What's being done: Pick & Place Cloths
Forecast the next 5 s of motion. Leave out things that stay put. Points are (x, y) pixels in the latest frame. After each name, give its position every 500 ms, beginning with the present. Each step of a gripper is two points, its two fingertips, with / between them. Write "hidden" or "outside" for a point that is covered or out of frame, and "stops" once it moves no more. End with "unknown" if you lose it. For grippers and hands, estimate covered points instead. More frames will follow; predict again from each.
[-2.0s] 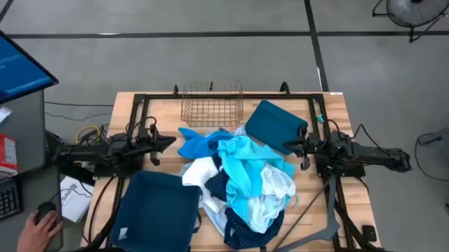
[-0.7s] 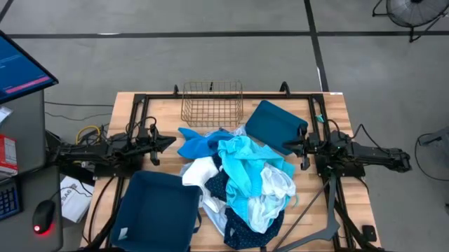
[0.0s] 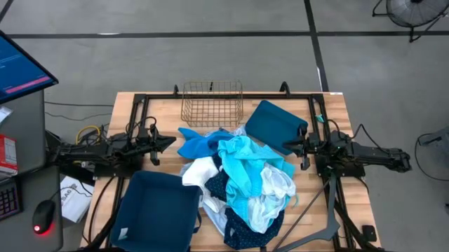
blue cloth: (203, 143) (203, 143) (203, 143) (203, 143) (203, 143) (203, 143) (203, 143) (203, 143) (204, 143) (206, 139) (193, 110)
robot's left gripper: (176, 138)/(176, 138) (174, 134)/(174, 134) (172, 132)/(172, 132) (153, 118)/(153, 118) (195, 125)/(195, 130) (206, 129)/(209, 138) (210, 135)/(213, 143) (208, 137)/(212, 144) (205, 143)/(206, 144) (206, 130)/(206, 130) (191, 82)/(191, 82)
robot's right gripper: (281, 145)/(281, 144) (281, 145)/(281, 144) (282, 143)/(282, 141) (287, 136)/(287, 135) stops

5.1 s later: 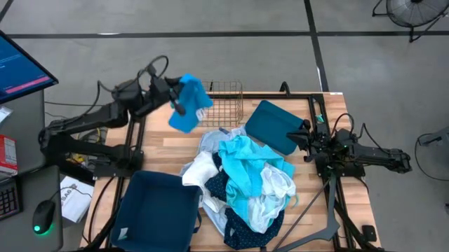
blue cloth: (189, 104) (197, 104) (204, 104) (211, 104) (210, 109) stops
robot's left gripper: (189, 76)/(189, 76) (207, 76)/(207, 76) (215, 84)/(215, 84) (214, 85)/(216, 87) (206, 84)/(212, 93) (201, 109)/(203, 121) (201, 140)/(201, 152) (213, 164)/(211, 177) (221, 168)/(218, 181) (209, 141)/(208, 156) (174, 131)/(173, 131)
robot's right gripper: (286, 135)/(286, 133) (286, 135)/(286, 133) (286, 135)/(286, 133) (286, 135)/(286, 133) (286, 134)/(286, 133) (286, 134)/(286, 133) (286, 135)/(286, 133) (285, 135)/(285, 134) (286, 134)/(286, 133) (281, 131)/(281, 130) (258, 143)/(258, 143)

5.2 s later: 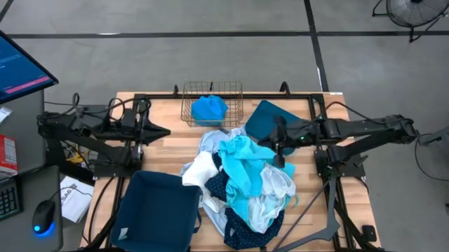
turquoise and white garment: (256, 180) (256, 180) (256, 180) (257, 181) (254, 179) (243, 138) (231, 97) (215, 70) (205, 75) (209, 89) (207, 100)
robot's left gripper: (171, 132)/(171, 132) (170, 142)/(170, 142) (168, 146)/(168, 146) (169, 149)/(169, 149) (169, 149)/(169, 149) (171, 152)/(171, 152) (176, 157)/(176, 157) stops
robot's right gripper: (257, 144)/(257, 144) (255, 163)/(255, 154) (251, 171)/(252, 157) (256, 169)/(259, 163) (241, 153)/(241, 153) (230, 76)/(230, 76) (242, 25)/(242, 25) (219, 5)/(219, 5) (218, 18)/(218, 18) (221, 62)/(221, 62) (212, 97)/(212, 97)

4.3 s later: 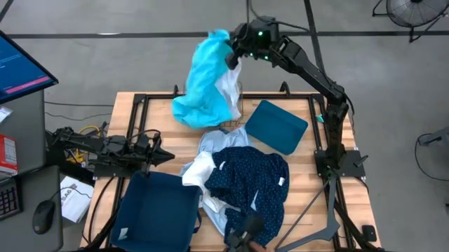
turquoise and white garment: (210, 85) (208, 96) (206, 104) (206, 104) (206, 104) (206, 104) (206, 104) (206, 103) (207, 99) (209, 100) (211, 104)
robot's left gripper: (174, 156)/(174, 156) (174, 156)/(174, 156) (174, 156)/(174, 156) (175, 155)/(175, 155) (174, 155)/(174, 155) (174, 156)/(174, 156) (174, 156)/(174, 156) (174, 156)/(174, 156) (174, 156)/(174, 156) (174, 154)/(174, 154) (165, 127)/(165, 127)
robot's right gripper: (225, 42)/(225, 42) (211, 86)/(211, 85) (219, 106)/(219, 106) (220, 107)/(222, 101) (200, 107)/(203, 96) (189, 121)/(190, 111) (191, 116)/(193, 106) (195, 112)/(197, 106) (198, 93)/(198, 93) (215, 96)/(215, 96) (217, 112)/(218, 111)

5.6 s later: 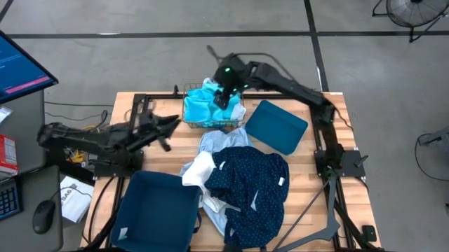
robot's left gripper: (180, 115)/(182, 118) (217, 96)/(218, 96) (221, 98)/(221, 98) (218, 96)/(218, 96) (216, 93)/(216, 93) (218, 99)/(218, 99) (220, 91)/(220, 91) (223, 99)/(223, 99) (220, 96)/(220, 96) (221, 107)/(221, 107) (220, 108)/(220, 108)
robot's right gripper: (214, 95)/(218, 87) (236, 88)/(238, 82) (243, 94)/(244, 90) (243, 95)/(244, 92) (243, 95)/(244, 91) (242, 97)/(244, 93) (242, 97)/(243, 93) (243, 102)/(244, 98) stops

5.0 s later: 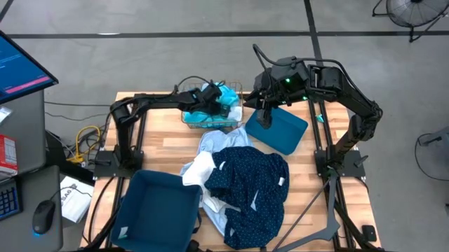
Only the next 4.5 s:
navy dotted shirt: (249, 195) (249, 195) (249, 195) (249, 195) (249, 195) (249, 195) (249, 195) (249, 195) (243, 188) (214, 144)
robot's left gripper: (220, 108)/(220, 108) (220, 113)/(220, 113) (220, 105)/(220, 105) (224, 93)/(224, 93) (192, 103)/(192, 103) (169, 125)/(169, 125) (174, 141)/(174, 148) (178, 141)/(177, 152) (179, 139)/(178, 150) (194, 131)/(195, 146)
robot's right gripper: (243, 105)/(244, 101) (243, 105)/(244, 101) (243, 106)/(244, 102) (243, 106)/(244, 102) (260, 130)/(261, 127) (256, 164)/(258, 159) (245, 172)/(252, 158) (242, 173)/(246, 165) (233, 154)/(233, 153) (215, 124)/(215, 123)

